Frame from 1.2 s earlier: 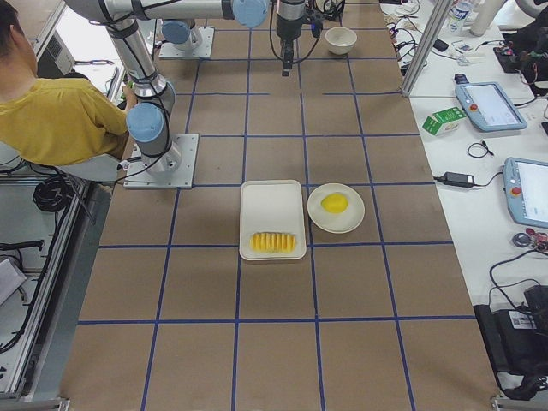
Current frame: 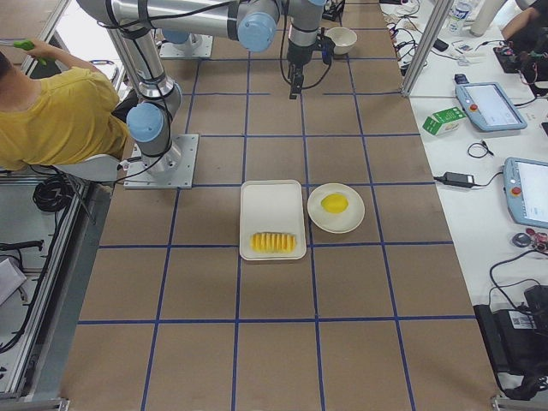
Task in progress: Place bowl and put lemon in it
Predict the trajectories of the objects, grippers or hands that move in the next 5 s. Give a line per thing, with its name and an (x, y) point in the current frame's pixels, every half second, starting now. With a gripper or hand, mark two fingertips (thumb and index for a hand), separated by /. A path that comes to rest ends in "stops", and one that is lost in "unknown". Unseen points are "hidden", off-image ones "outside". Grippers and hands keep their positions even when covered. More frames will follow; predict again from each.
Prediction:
yellow lemon: (335, 203) (335, 203) (335, 203) (335, 203) (335, 203) (335, 203) (336, 203) (339, 190) (342, 174) (337, 150) (330, 124)
white bowl: (341, 40) (341, 40) (341, 40) (341, 40) (341, 40) (341, 40) (341, 40) (339, 39) (334, 57) (325, 68) (315, 75)
green-handled reacher tool: (14, 45) (17, 44) (20, 43) (25, 44) (26, 49) (30, 54) (36, 58) (37, 58) (38, 57) (33, 48) (26, 36)
left gripper (near arm): (293, 99)/(295, 92) (308, 130)/(308, 121) (323, 160)/(322, 151) (337, 189)/(334, 180) (339, 210)/(335, 199) (337, 212)/(335, 201) (335, 212)/(336, 200) (337, 199)/(339, 188) (338, 183)/(341, 172) (333, 159)/(336, 148) (326, 132)/(329, 121)
right gripper (far arm): outside outside outside outside (342, 25)/(342, 20) (340, 30)/(341, 25) (338, 37)/(339, 31) (337, 34)/(338, 30) (331, 51)/(332, 48) (322, 62)/(323, 58) (313, 69)/(314, 65)
person's hand: (25, 44)/(19, 47) (25, 42)/(19, 47) (24, 40)/(19, 47) (30, 39)/(25, 48) (37, 45)/(33, 53) (39, 49)/(36, 58) (42, 53)/(39, 62) (44, 53)/(42, 63) (47, 52)/(43, 62) (39, 43)/(35, 53) (28, 31)/(25, 42)

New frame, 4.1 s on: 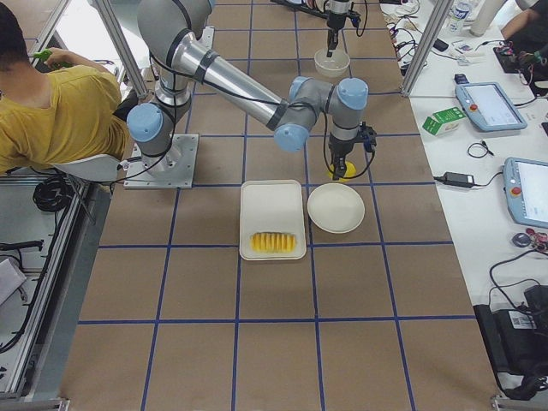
yellow lemon: (342, 170) (336, 144) (329, 117) (324, 97) (324, 94) (324, 84) (315, 77) (308, 75) (307, 80) stops
white bowl: (332, 63) (323, 69) (313, 76) (306, 81) stops
green-handled reacher tool: (39, 57) (31, 45) (24, 33) (19, 24) hidden (26, 39) (34, 38) (40, 41) (39, 50) stops
left gripper (near arm): (338, 179)/(341, 168) (331, 152)/(334, 141) (325, 125)/(328, 115) (319, 105)/(323, 94) (319, 101)/(323, 91) (319, 93)/(323, 83) (312, 84)/(315, 75) (305, 81)/(308, 72) (304, 85)/(307, 76) stops
right gripper (far arm): (329, 57)/(330, 53) (320, 63)/(321, 60) (311, 70)/(312, 67) (304, 75)/(305, 72) outside outside outside outside outside outside outside
person's hand: (47, 52)/(44, 62) (36, 40)/(33, 50) (25, 28)/(22, 39) (17, 19)/(14, 31) outside (31, 34)/(25, 42) (47, 32)/(41, 40) (60, 35)/(54, 43) (61, 45)/(56, 53) (71, 50)/(67, 58) (70, 53)/(65, 61)

